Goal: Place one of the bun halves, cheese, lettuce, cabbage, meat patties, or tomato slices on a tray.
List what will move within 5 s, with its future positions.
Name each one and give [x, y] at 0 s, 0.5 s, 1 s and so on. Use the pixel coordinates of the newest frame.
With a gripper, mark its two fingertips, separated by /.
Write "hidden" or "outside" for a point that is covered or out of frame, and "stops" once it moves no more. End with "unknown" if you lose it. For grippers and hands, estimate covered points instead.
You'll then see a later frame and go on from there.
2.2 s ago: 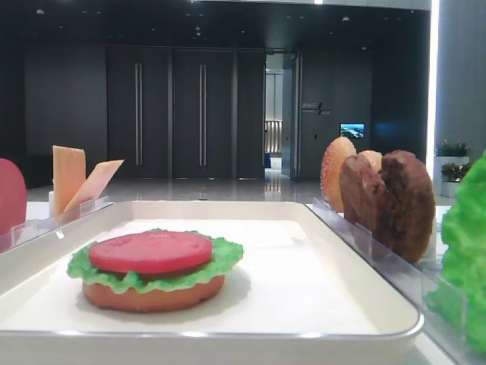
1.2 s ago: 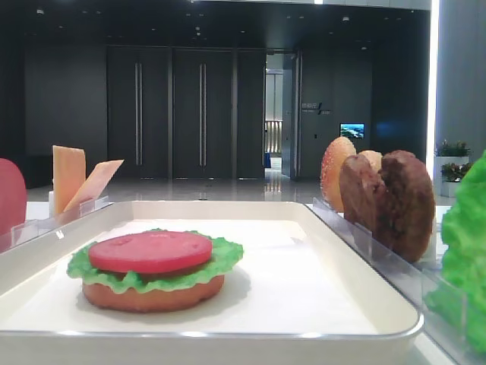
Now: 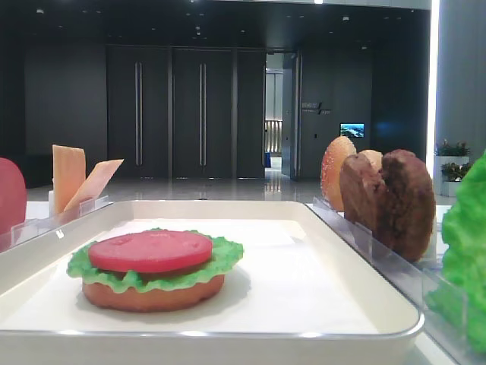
robot's right gripper: outside outside outside [443, 49]/outside [352, 27]/[428, 52] [309, 75]/[382, 96] [294, 116]/[363, 132] [303, 142]/[369, 150] [313, 155]/[379, 159] [311, 158]/[377, 162] [311, 178]/[376, 181]

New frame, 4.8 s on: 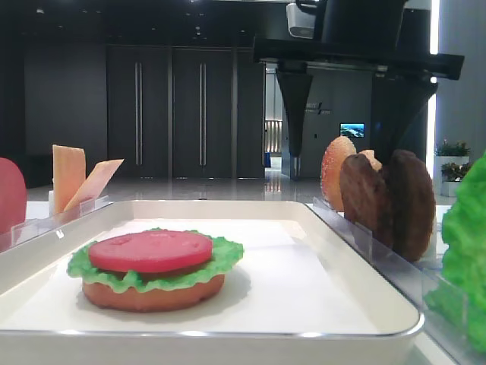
brown meat patty: [367, 202] [367, 202] [367, 202] [367, 202] [368, 202] [368, 202] [367, 186] [372, 122] [294, 70] [191, 50] [137, 93]
robot's right gripper: [310, 166]/[375, 170] [317, 179]/[378, 181] [329, 196]/[378, 195] [345, 195]/[373, 194] [357, 192]/[373, 191] [360, 192]/[374, 190] [360, 170]/[373, 169] [364, 95]/[379, 96] [280, 39]/[295, 47] [185, 4]/[202, 18] [113, 47]/[132, 61]

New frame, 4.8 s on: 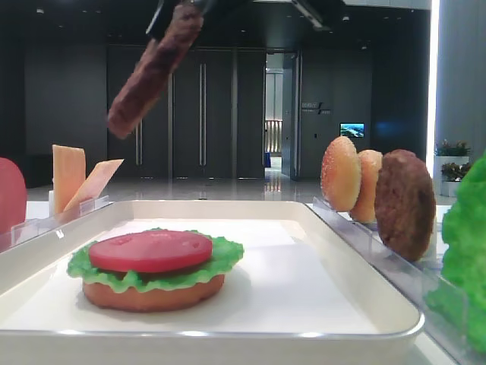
brown meat patty: [155, 71] [110, 124] [80, 166] [98, 175] [115, 184] [126, 189] [127, 189] [128, 190] [130, 194] [132, 198] [150, 215]
robot's right gripper: [143, 38]/[161, 51] [63, 63]/[83, 78] [87, 146]/[104, 156] [117, 151]/[133, 162] [129, 165]/[145, 175] [126, 162]/[141, 173] [126, 162]/[142, 173] [127, 163]/[142, 173] [129, 173]/[145, 183] [126, 173]/[148, 187] [114, 169]/[186, 209]

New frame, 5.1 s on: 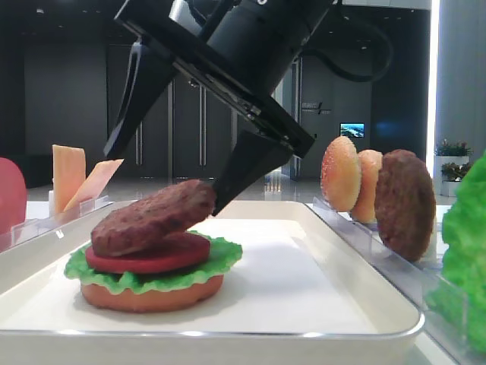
brown meat patty: [153, 217] [159, 235] stops
robot's right gripper: [119, 173]/[193, 212] [175, 137]/[239, 167] [271, 60]/[322, 86] [416, 82]/[469, 96] outside outside outside outside outside outside outside

